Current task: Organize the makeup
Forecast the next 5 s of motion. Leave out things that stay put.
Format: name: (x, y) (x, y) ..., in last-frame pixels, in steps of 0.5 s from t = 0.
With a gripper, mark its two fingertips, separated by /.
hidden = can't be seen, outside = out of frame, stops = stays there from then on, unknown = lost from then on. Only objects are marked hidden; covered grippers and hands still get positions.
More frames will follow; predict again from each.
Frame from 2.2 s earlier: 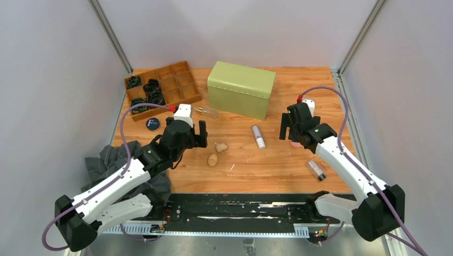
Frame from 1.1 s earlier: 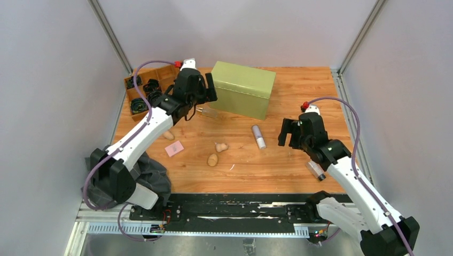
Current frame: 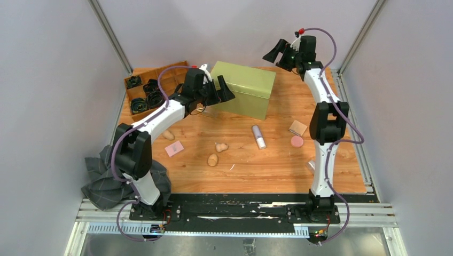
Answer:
green drawer cabinet: (241, 89) (243, 88) (252, 85) (258, 84) (259, 84) (254, 83) (246, 83) (243, 83) (243, 83) (246, 82) (252, 84)
robot's left gripper: (219, 100)/(234, 96) (227, 94)/(242, 89) (234, 84)/(248, 79) (243, 75)/(255, 69) (242, 64)/(256, 60) (215, 69)/(233, 69) (203, 92)/(221, 91) (209, 94)/(226, 89) (216, 92)/(230, 86) (221, 92)/(234, 86) (222, 86)/(236, 82)
robot's right gripper: (264, 58)/(276, 64) (259, 67)/(263, 74) (265, 75)/(269, 82) (267, 87)/(273, 95) (267, 91)/(273, 98) (265, 90)/(272, 98) (242, 86)/(246, 96) (270, 78)/(277, 88) (274, 52)/(280, 62) (266, 62)/(269, 70) (278, 66)/(280, 75)

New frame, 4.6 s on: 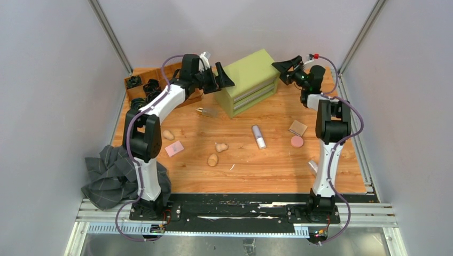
green drawer cabinet: (248, 82) (254, 84) (267, 88) (275, 90) (274, 88) (270, 82) (268, 78) stops
upper green drawer: (249, 83) (254, 86) (267, 90) (274, 93) (274, 90) (271, 84) (269, 81) (269, 81) (269, 81) (270, 85) (273, 92)
lower green drawer: (248, 92) (253, 95) (265, 98) (273, 101) (273, 99) (269, 93) (268, 90) stops
robot's left gripper: (222, 89)/(235, 84) (223, 83)/(237, 78) (237, 83)/(251, 79) (243, 93)/(257, 90) (235, 88)/(250, 86) (223, 90)/(238, 87) (219, 96)/(235, 95) (217, 97)/(233, 96) stops
robot's right gripper: (272, 64)/(274, 72) (280, 70)/(283, 79) (291, 82)/(303, 93) (297, 115)/(302, 122) (285, 106)/(287, 111) (273, 86)/(275, 90) (274, 87)/(275, 93) (274, 84)/(274, 90) (273, 83)/(273, 85) (274, 87)/(274, 89) (278, 98)/(278, 100)

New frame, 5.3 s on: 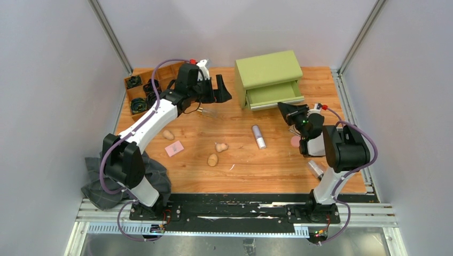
lavender tube with white cap: (258, 136) (258, 136) (258, 136) (258, 136) (258, 136) (258, 136) (257, 138) (256, 135) (279, 101) (283, 93) (279, 93)
robot's left gripper: (215, 98)/(231, 97) (214, 101)/(231, 100) (207, 105)/(224, 106) (198, 133)/(218, 139) (203, 151)/(222, 158) (200, 150)/(220, 155) (199, 149)/(218, 154) (188, 137)/(209, 139) (187, 138)/(208, 140) (180, 140)/(202, 142) (175, 140)/(197, 142)
robot's right gripper: (278, 103)/(278, 105) (278, 107)/(279, 111) (286, 111)/(295, 118) (290, 137)/(303, 143) (264, 143)/(279, 143) (255, 141)/(268, 138) (256, 143)/(261, 142) (256, 144)/(261, 141) (278, 103)/(283, 106) (280, 92)/(283, 98) (276, 90)/(277, 96)

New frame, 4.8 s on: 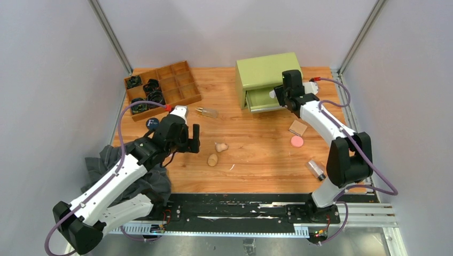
lavender tube with white cap: (281, 92) (276, 94) (272, 95) hidden hidden hidden hidden hidden hidden hidden hidden
clear bottle with gold cap: (207, 112) (207, 112) (207, 112) (207, 112) (207, 112) (207, 112) (207, 112) (205, 115) (229, 98) (257, 84) (265, 96)
robot's left gripper: (178, 140)/(199, 143) (170, 140)/(192, 142) (170, 141)/(193, 142) (173, 143)/(194, 142) (158, 147)/(177, 137) (189, 119)/(204, 107) (199, 121)/(209, 108) (201, 119)/(206, 113) (224, 104)/(232, 105) (250, 81)/(255, 88) (265, 90)/(268, 97)
robot's right gripper: (277, 89)/(279, 95) (275, 92)/(276, 98) (275, 87)/(278, 97) (281, 80)/(292, 85) (284, 120)/(298, 122) (284, 125)/(298, 127) (285, 129)/(299, 131) (287, 131)/(301, 133) (303, 130)/(318, 135) (311, 128)/(324, 137) (304, 135)/(315, 143)

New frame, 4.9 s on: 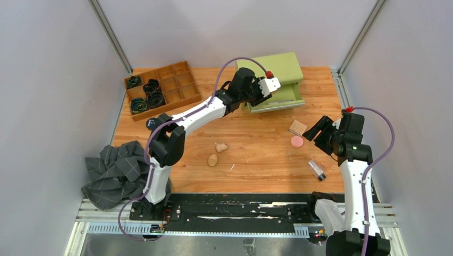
clear bottle with black cap: (316, 170) (316, 170) (316, 170) (316, 170) (316, 170) (316, 170) (318, 169) (323, 155) (295, 113) (286, 95) (289, 94)
robot's left gripper: (263, 91)/(266, 98) (265, 83)/(273, 100) (234, 89)/(250, 106) (207, 134)/(225, 143) (205, 131)/(223, 141) (203, 130)/(221, 141) (202, 130)/(221, 141) (202, 131)/(221, 141) (205, 128)/(225, 137) (201, 126)/(222, 133) (201, 127)/(221, 134)
robot's right gripper: (304, 134)/(315, 143) (306, 138)/(318, 147) (313, 149)/(327, 163) (312, 153)/(327, 166) (311, 156)/(318, 173) (319, 159)/(316, 176) (320, 162)/(315, 174) (320, 156)/(319, 163) (291, 94)/(294, 99) (280, 89)/(282, 95) (280, 84)/(284, 93)

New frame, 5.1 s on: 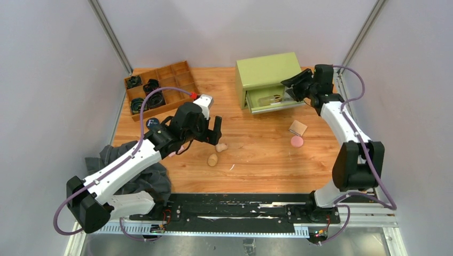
upper green drawer: (274, 97) (274, 97) (274, 96) (271, 89) (270, 83) stops
lower green drawer: (268, 91) (268, 91) (268, 91) (268, 91) (268, 91) (268, 91) (268, 91) (268, 91) (268, 91) (269, 94) (271, 101)
clear bottle with gold cap: (271, 99) (271, 99) (270, 97) (268, 91) hidden hidden hidden hidden hidden hidden hidden
clear bottle with black cap: (291, 94) (287, 94) (287, 93) (285, 86) hidden hidden hidden hidden hidden hidden hidden
robot's right gripper: (282, 82)/(286, 90) (291, 114)/(291, 114) (282, 112)/(282, 113) (277, 98)/(277, 98) (271, 95)/(272, 96) (270, 103)/(273, 108) (269, 98)/(270, 104) (269, 94)/(269, 99) (269, 92)/(269, 96) (270, 98)/(269, 99) (272, 108)/(272, 110)

